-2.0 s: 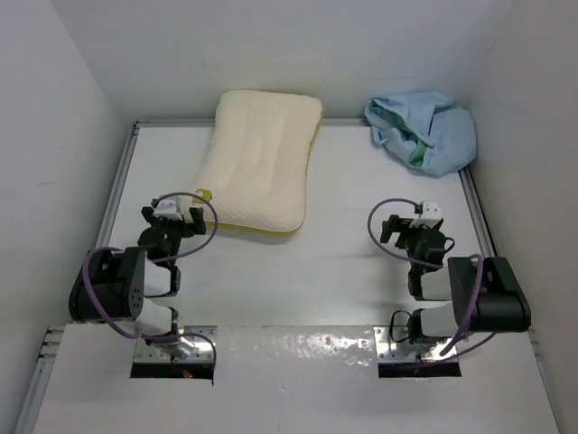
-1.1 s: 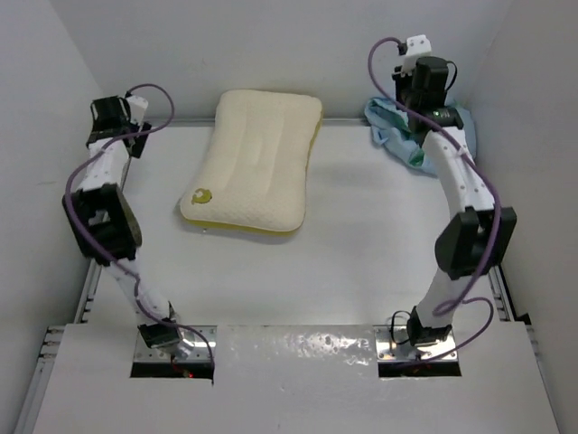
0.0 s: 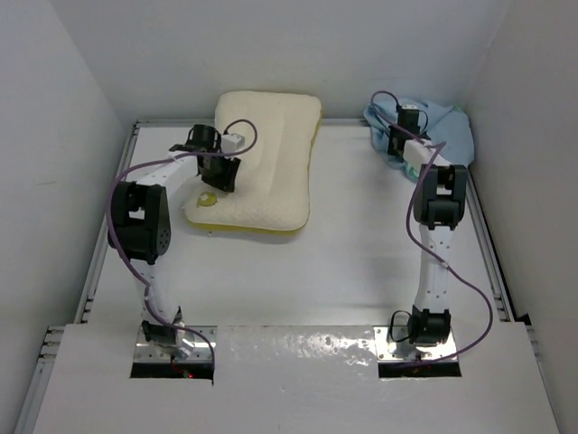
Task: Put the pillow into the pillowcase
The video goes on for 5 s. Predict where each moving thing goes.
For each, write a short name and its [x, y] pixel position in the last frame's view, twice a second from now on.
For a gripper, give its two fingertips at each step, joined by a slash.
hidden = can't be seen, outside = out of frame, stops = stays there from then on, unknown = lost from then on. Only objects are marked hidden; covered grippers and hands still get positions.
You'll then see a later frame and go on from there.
cream pillow with yellow band: [259, 163] [212, 171] [170, 178] stops
light blue pillowcase: [422, 135] [344, 202] [258, 267] [265, 250] [320, 119] [348, 113] [334, 166] [327, 192] [323, 240] [323, 245] [338, 234]
robot's left gripper: [223, 186]/[233, 191] [129, 163]/[158, 174] [232, 170]/[247, 194] [240, 250]/[243, 255] [248, 65]/[250, 67] [247, 176]/[255, 204] [199, 147]/[224, 170] [168, 168]/[193, 186] [174, 153]/[202, 169] [157, 152]/[188, 166] [145, 155]/[178, 167]
robot's right gripper: [394, 151]/[395, 151] [313, 176]/[336, 158] [308, 194]/[332, 186] [306, 250]/[307, 249] [422, 93]/[423, 93] [426, 163]/[460, 173] [346, 175]/[372, 170] [338, 207]/[340, 207] [282, 220]/[295, 192] [247, 224]/[256, 201] [376, 124]/[381, 125]

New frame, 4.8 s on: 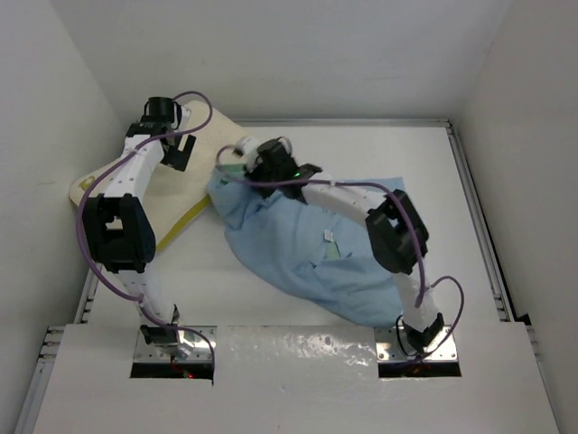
light blue pillowcase: [322, 244] [358, 222] [388, 203] [384, 201] [383, 201] [383, 201] [383, 199] [382, 197] [377, 226] [365, 241] [359, 242]
robot's left gripper: [145, 155]/[177, 167] [146, 154]/[179, 165] [149, 158]/[181, 170] [150, 164]/[182, 176] [150, 163]/[182, 174] [301, 195]/[311, 227] [330, 257]/[329, 286] [316, 259]/[316, 260] [253, 224]/[253, 226] [245, 184]/[246, 190] [264, 184]/[266, 201]
robot's right gripper: [256, 185]/[257, 184] [402, 142]/[433, 147] [335, 202]/[354, 194] [328, 259]/[329, 258] [236, 166]/[261, 150] [396, 166]/[427, 172] [381, 179]/[405, 188] [398, 193]/[399, 194] [461, 156]/[462, 157] [444, 74]/[452, 75] [350, 205]/[378, 189]

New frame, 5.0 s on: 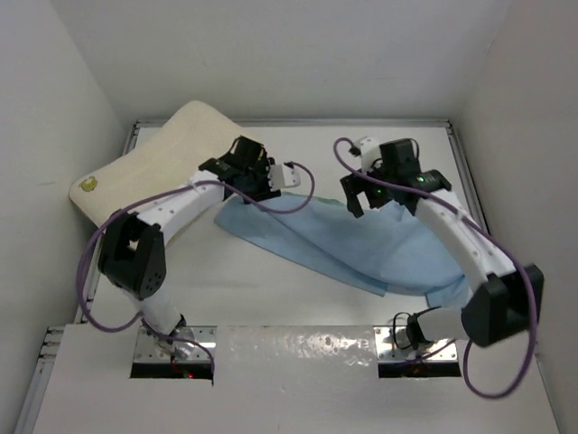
cream pillow with yellow band: [166, 178] [166, 178] [166, 178] [166, 178] [166, 178] [166, 178] [166, 178] [167, 187] [181, 231] stops
light blue pillowcase: [359, 242] [359, 242] [368, 238] [370, 216] [357, 207] [348, 201] stops
robot's left gripper: [259, 181]/[262, 197] [285, 225]/[291, 246] [274, 245]/[275, 246] [272, 237]/[273, 238] [273, 227]/[275, 230] [263, 204]/[274, 218] [190, 168]/[215, 187] [196, 193]/[198, 194] [185, 224]/[199, 257] [214, 168]/[226, 191] [212, 177]/[225, 197]
robot's right gripper: [348, 208]/[375, 191] [360, 246]/[385, 236] [394, 217]/[395, 217] [401, 119]/[402, 119] [368, 143]/[396, 142] [364, 175]/[388, 167] [367, 212]/[384, 208] [383, 237]/[384, 237] [356, 225]/[380, 218] [315, 188]/[334, 175] [315, 196]/[328, 187]

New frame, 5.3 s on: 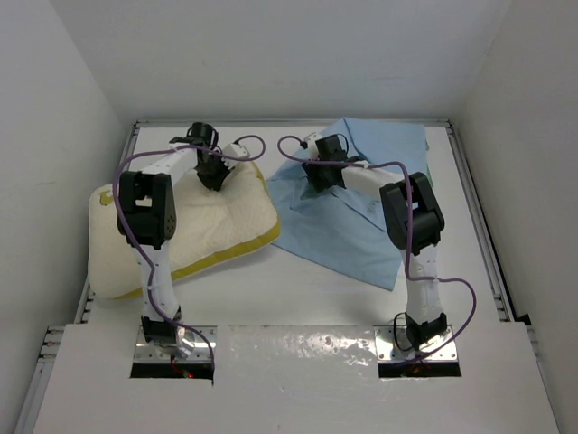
cream pillow with yellow band: [182, 229] [197, 237] [229, 243] [244, 231] [247, 215] [247, 214] [247, 214] [247, 209] [248, 198] [252, 172] [258, 178]
light blue pillowcase: [350, 200] [352, 199] [358, 197] [362, 191] [359, 169] [354, 167] [353, 167] [350, 163] [347, 158] [369, 169] [377, 180]
robot's left gripper: [217, 188]/[218, 189] [213, 185]/[214, 187] [273, 207]/[275, 209] [282, 182]/[285, 184] [257, 153]/[277, 158] [269, 139]/[278, 148] [278, 213]/[287, 242] [281, 220]/[282, 222] [281, 201]/[282, 204] [286, 178]/[288, 179] [280, 165]/[299, 184]
robot's right gripper: [317, 185]/[330, 177] [323, 173]/[324, 173] [316, 152]/[316, 151] [317, 171]/[317, 170] [293, 195]/[314, 186] [356, 174]/[367, 174] [353, 197]/[366, 198] [350, 201]/[351, 202] [344, 179]/[345, 179] [326, 202]/[327, 202] [318, 198]/[341, 196]

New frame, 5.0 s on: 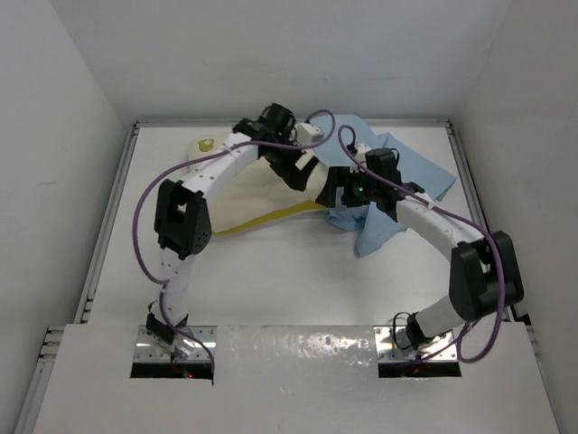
cream pillow with yellow band: [258, 178] [259, 178] [263, 190] [306, 222] [317, 231] [317, 231] [315, 228] [308, 215] [309, 184] [306, 194] [306, 194]
light blue pillowcase: [377, 180] [377, 180] [370, 170] [321, 152] [312, 147] [316, 146] [316, 146] [313, 145] [286, 129] [271, 141] [269, 140]
robot's left gripper: [286, 169]/[304, 189] [194, 117]/[224, 126] [208, 161]/[229, 173] [262, 227]/[271, 244] [228, 182]/[239, 185] [239, 209]/[254, 211] [261, 205]/[262, 205] [256, 206]/[257, 206] [256, 196]/[256, 197] [234, 187]/[239, 196] [287, 147]/[298, 157]
robot's right gripper: [317, 200]/[340, 198] [339, 149]/[339, 149] [316, 163]/[317, 164] [306, 168]/[312, 168] [303, 169]/[311, 167] [277, 220]/[290, 214] [266, 226]/[294, 214] [280, 198]/[282, 198] [282, 166]/[283, 166] [285, 164]/[297, 162] [328, 145]/[354, 148]

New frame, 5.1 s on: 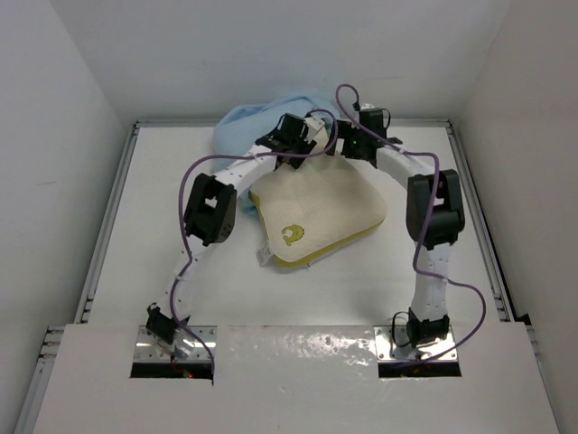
cream pillow with yellow band: [306, 194] [293, 187] [286, 185] [279, 210] [281, 212] [277, 212] [273, 215] [273, 215] [274, 212] [287, 180] [299, 185]
light blue pillowcase: [269, 140] [261, 135] [257, 135] [281, 146] [287, 151] [283, 154] [279, 156] [278, 156] [282, 155] [336, 146] [351, 149]
robot's left gripper: [285, 149]/[296, 157] [271, 135]/[279, 140] [277, 136]/[278, 137] [305, 146]/[305, 147] [308, 196]/[308, 198] [263, 193]/[266, 206] [283, 198]/[285, 224] [276, 243]/[275, 273] [278, 251]/[278, 254] [259, 174]/[261, 176] [275, 195]/[277, 198]
robot's right gripper: [325, 150]/[351, 154] [317, 166]/[318, 166] [303, 163]/[316, 165] [303, 193]/[305, 192] [327, 179]/[329, 180] [322, 189]/[335, 191] [343, 174]/[353, 178] [334, 182]/[342, 189] [325, 179]/[325, 179] [315, 206]/[316, 206] [320, 247]/[340, 243]

